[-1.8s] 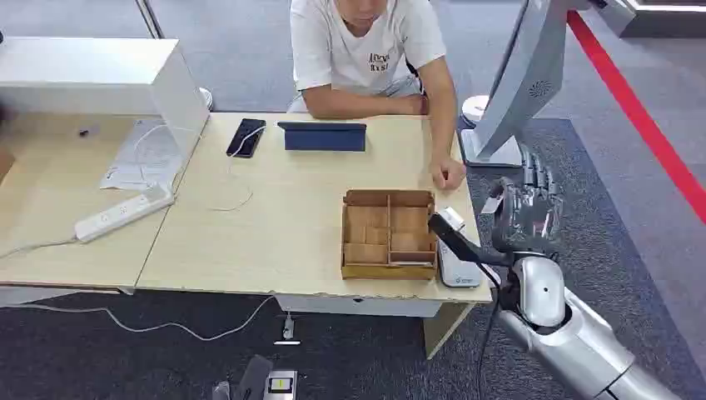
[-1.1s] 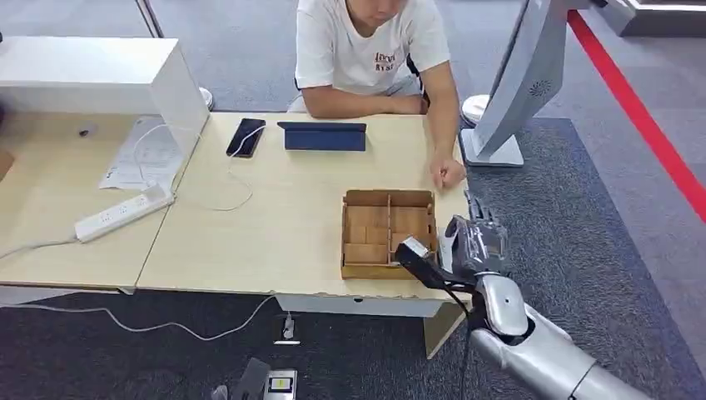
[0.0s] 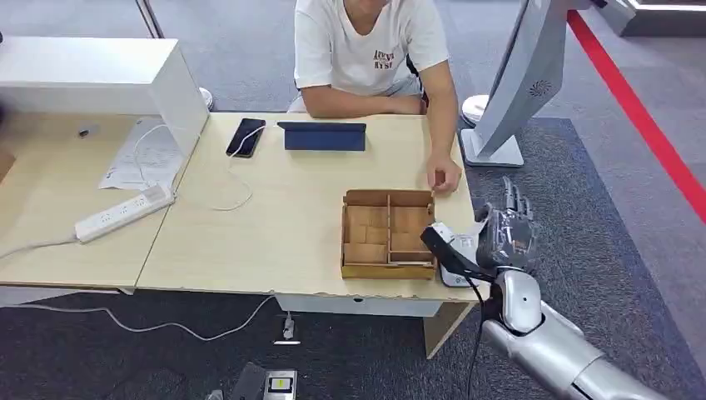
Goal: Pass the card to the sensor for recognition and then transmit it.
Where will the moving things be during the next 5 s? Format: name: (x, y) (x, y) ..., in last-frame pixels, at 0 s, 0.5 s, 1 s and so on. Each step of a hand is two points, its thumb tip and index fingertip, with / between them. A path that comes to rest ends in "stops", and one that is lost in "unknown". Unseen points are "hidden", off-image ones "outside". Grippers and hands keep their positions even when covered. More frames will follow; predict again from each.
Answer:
white card: (481, 230) (470, 246) (462, 258) (460, 259) (461, 250) (464, 230) (467, 176) (415, 186) (419, 176) (416, 165) (412, 162)
right robot hand: (484, 214)/(478, 217) (475, 236)/(469, 239) (467, 251)/(462, 255) (464, 255)/(458, 260) (465, 243)/(459, 248) (471, 214)/(463, 218) (470, 162)/(462, 167) (416, 169)/(409, 173) (419, 160)/(413, 162) (437, 162)/(440, 133) (411, 198)/(441, 144)
human hand on the right: (430, 187)/(435, 190) (430, 187)/(433, 191) (429, 188)/(432, 192) (429, 188)/(432, 192) (429, 188)/(432, 192) (429, 188)/(432, 192) (431, 139)/(441, 160) (392, 162)/(411, 172) (403, 160)/(415, 172) (415, 155)/(423, 162) (430, 170)/(436, 174)

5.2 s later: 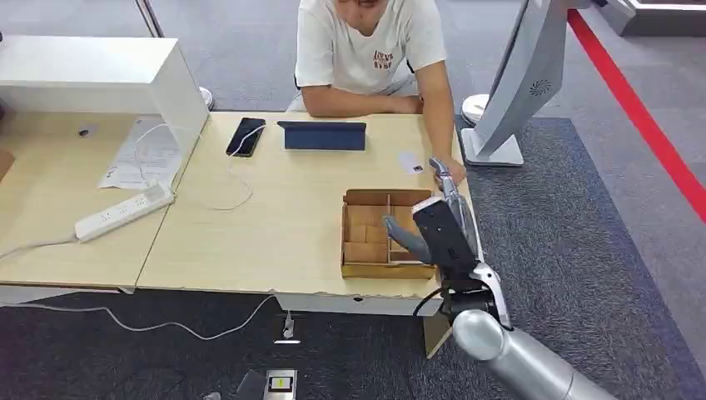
right robot hand: (387, 220)/(431, 161) (395, 270)/(414, 201) (392, 289)/(394, 222) (388, 282)/(385, 217) (397, 275)/(395, 213) (407, 277)/(406, 215) (413, 283)/(411, 221) (406, 287)/(402, 225) (394, 288)/(387, 226) (400, 284)/(395, 223) (410, 278)/(408, 225)

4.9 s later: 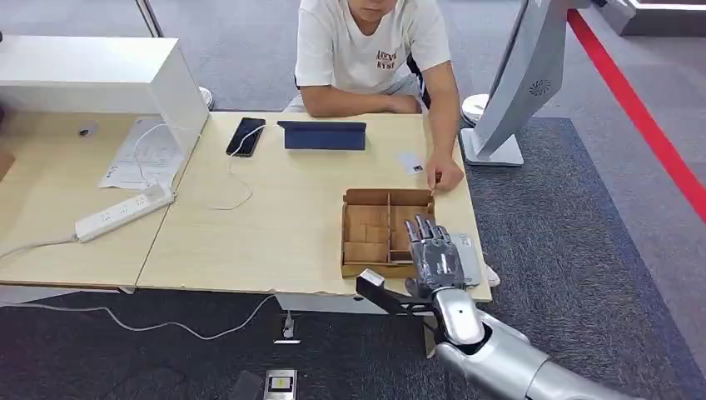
yellowish patterned card: (410, 263) (411, 260) (407, 254) (413, 235) (414, 189) (411, 164) (414, 152) stops
right robot hand: (409, 282)/(407, 221) (414, 263)/(410, 242) (408, 256)/(405, 244) (410, 223)/(404, 222) (417, 173)/(409, 175) (415, 147)/(408, 149) (418, 137)/(411, 141) (421, 130)/(413, 113) (424, 122)/(414, 84) outside outside
human hand on the left: (416, 98)/(422, 109) (416, 98)/(422, 109) (416, 98)/(422, 109) (416, 98)/(422, 109) (416, 98)/(422, 109) (416, 98)/(422, 109) (416, 98)/(422, 109) (416, 98)/(422, 109) (416, 98)/(422, 109) (402, 103)/(405, 113) (378, 110)/(377, 119)
human hand on the right: (431, 183)/(435, 188) (431, 183)/(435, 188) (431, 183)/(435, 188) (430, 183)/(435, 188) (424, 145)/(434, 162) (396, 141)/(417, 150) (402, 149)/(415, 148) (408, 149)/(419, 151) (414, 148)/(423, 155) stops

